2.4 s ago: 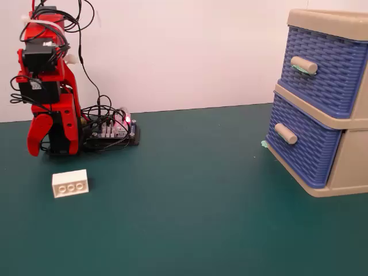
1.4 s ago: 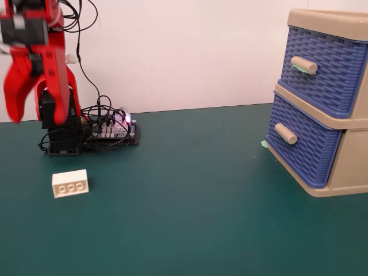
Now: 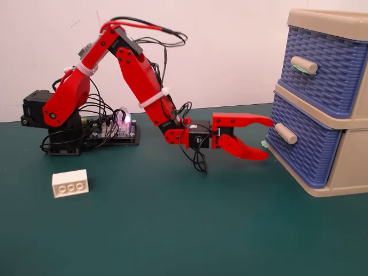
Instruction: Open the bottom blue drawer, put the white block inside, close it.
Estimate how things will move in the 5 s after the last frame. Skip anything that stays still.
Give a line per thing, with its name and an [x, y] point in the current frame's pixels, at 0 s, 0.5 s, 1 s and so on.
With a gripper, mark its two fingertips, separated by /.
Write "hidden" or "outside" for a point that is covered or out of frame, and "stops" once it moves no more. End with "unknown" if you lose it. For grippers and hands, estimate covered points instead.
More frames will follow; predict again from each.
blue woven drawer: [332, 135] [332, 135] [335, 135] [335, 135] [315, 136] [295, 138] [279, 140] stops
red robot gripper: [273, 123]/[267, 156] [284, 121]/[283, 149] [294, 125]/[292, 150] [295, 126]/[292, 150] [256, 111]/[247, 137] [217, 95]/[201, 124] [157, 85]/[128, 109] [84, 105]/[72, 104] [69, 154]/[67, 143] [69, 171]/[66, 158] [68, 189]/[66, 172]

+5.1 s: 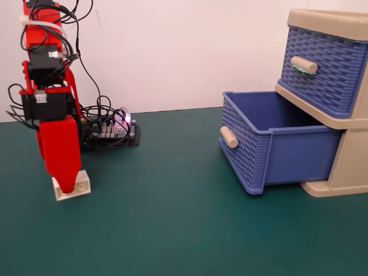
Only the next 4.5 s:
blue woven drawer: [279, 140] [279, 140] [279, 140] [279, 140] [279, 140] [279, 140] [289, 139] [326, 135] [335, 135] [335, 135]
white toy block: [71, 185] [68, 179] [118, 90] [243, 90] hidden hidden hidden hidden hidden hidden
red robot gripper: [68, 192]/[66, 175] [66, 187]/[64, 170] [131, 93]/[104, 84] [256, 84]/[231, 96] [271, 69]/[239, 88] [223, 92]/[186, 100] [239, 128]/[204, 135] [287, 129]/[257, 146] [244, 81]/[205, 98] [119, 104]/[73, 107]

